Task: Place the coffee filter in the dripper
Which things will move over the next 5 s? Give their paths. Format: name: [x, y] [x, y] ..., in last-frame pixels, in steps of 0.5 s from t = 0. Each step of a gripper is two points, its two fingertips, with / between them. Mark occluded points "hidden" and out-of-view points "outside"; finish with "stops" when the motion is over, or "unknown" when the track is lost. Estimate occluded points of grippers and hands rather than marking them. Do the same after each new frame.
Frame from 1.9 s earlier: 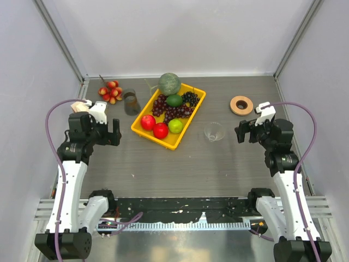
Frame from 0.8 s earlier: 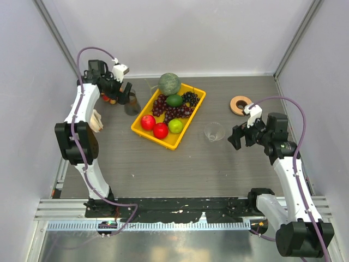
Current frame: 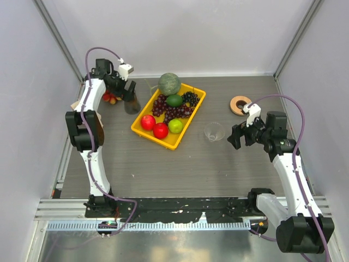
smoky glass carafe: [131, 101] [131, 101] [130, 100] [147, 104] [176, 151] [184, 157] [189, 159] stops
robot's left gripper: [122, 92]/[134, 99] [126, 92]/[136, 99] [125, 93]/[134, 99] [139, 92]/[148, 105] [175, 140]/[180, 155] [188, 148]/[193, 162] [188, 146]/[195, 163] [181, 151]/[188, 169] [174, 149]/[176, 169] [180, 144]/[179, 163] [182, 150]/[181, 165]

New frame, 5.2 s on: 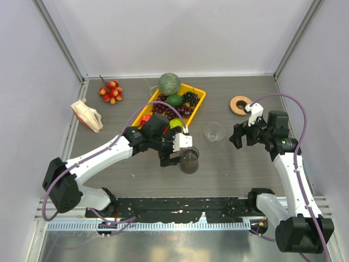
wooden ring holder: [241, 105] [241, 105] [241, 105] [241, 105] [241, 99] [235, 98] [199, 138] [195, 151] [194, 152] stops
robot's left gripper: [177, 144]/[177, 163] [159, 126]/[169, 142] [162, 127]/[172, 141] [163, 126]/[172, 137] [163, 129]/[172, 139] [158, 128]/[167, 139] [168, 144]/[170, 156] [180, 153]/[180, 161] [183, 157]/[183, 158] [183, 154]/[183, 154] [183, 157]/[183, 156]
robot's right gripper: [231, 138]/[246, 131] [244, 117]/[259, 123] [244, 113]/[252, 124] [245, 103]/[250, 114] [246, 105]/[247, 106] [248, 92]/[249, 93] [210, 133]/[210, 132] [204, 144]/[204, 143] [202, 145]/[202, 143] [206, 135]/[214, 132] [207, 137]/[217, 134]

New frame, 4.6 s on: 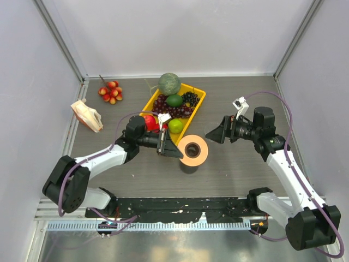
robot's left gripper: [183, 156]/[183, 156] [182, 157]/[182, 156] [181, 157]/[182, 156] [179, 156]/[181, 153] [169, 155]/[174, 156] [162, 148]/[164, 159] [167, 151]/[168, 162] [176, 154]/[177, 164] [175, 149]/[176, 165] [165, 143]/[170, 158] [164, 140]/[171, 153]
robot's right gripper: [206, 136]/[216, 133] [207, 138]/[217, 134] [206, 138]/[216, 134] [206, 138]/[215, 135] [207, 140]/[217, 133] [213, 149]/[223, 139] [215, 147]/[226, 138] [215, 147]/[226, 138] [215, 147]/[226, 138] [212, 160]/[221, 147] [206, 171]/[213, 157]

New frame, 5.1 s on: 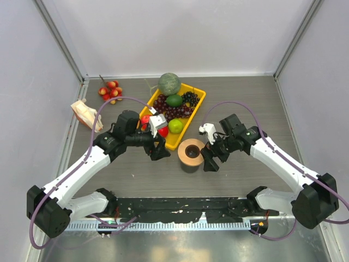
clear glass dripper: [214, 132] [214, 132] [214, 132] [214, 132] [214, 132] [214, 132] [214, 132] [213, 132] [213, 135] [205, 133] [197, 148]
robot's left gripper: [164, 140]/[170, 154] [164, 141]/[171, 154] [164, 141]/[171, 154] [164, 141]/[171, 154] [158, 137]/[166, 150] [155, 134]/[164, 147] [155, 134]/[164, 147] [155, 134]/[164, 147] [154, 135]/[164, 148] [152, 134]/[162, 146] [151, 133]/[162, 144]
robot's right gripper: [205, 170]/[213, 156] [202, 167]/[209, 153] [200, 167]/[207, 153] [199, 165]/[205, 153] [209, 147]/[219, 137] [218, 127]/[231, 123] [219, 131]/[226, 129] [220, 132]/[223, 131] [223, 132]/[223, 132] [218, 121]/[218, 121] [205, 143]/[206, 142]

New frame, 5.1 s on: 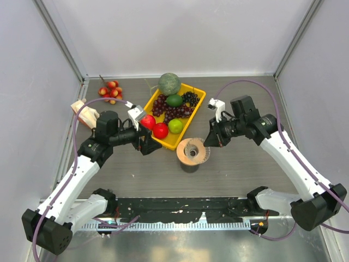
clear glass dripper: [196, 151] [195, 150] [194, 146] [194, 146] [193, 147] [193, 148] [193, 148] [192, 148] [192, 147] stops
robot's left gripper: [151, 133]/[162, 144] [152, 133]/[162, 145] [152, 133]/[162, 145] [152, 133]/[162, 145] [154, 134]/[163, 145] [170, 137]/[176, 146] [178, 141]/[184, 148] [179, 140]/[184, 144] [181, 139]/[185, 142] stops
robot's right gripper: [205, 144]/[205, 144] [203, 143]/[204, 143] [202, 140]/[202, 140] [202, 140]/[202, 140] [198, 142]/[206, 137] [199, 140]/[206, 135] [201, 143]/[206, 139] [201, 143]/[205, 140] [200, 141]/[203, 139] stops

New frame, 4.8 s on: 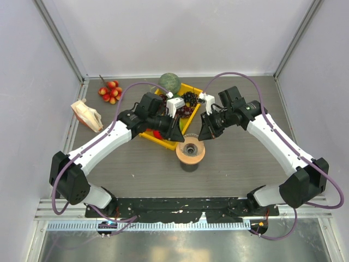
robot's left gripper: [183, 140]/[184, 140] [184, 139]/[185, 140] [184, 139]/[185, 140] [184, 139]/[185, 140] [184, 138]/[184, 139] [183, 138]/[184, 139] [182, 140]/[185, 142] [179, 142]/[184, 147] [174, 137]/[180, 145] [165, 142]/[169, 151] [173, 148]/[176, 156]
robot's right gripper: [200, 139]/[200, 139] [200, 139]/[200, 139] [200, 139]/[200, 138] [200, 139]/[200, 138] [199, 138]/[200, 137] [199, 137]/[200, 137] [199, 139]/[201, 136] [199, 143]/[206, 135] [201, 143]/[211, 134] [212, 147]/[221, 138] [214, 144]/[223, 137]

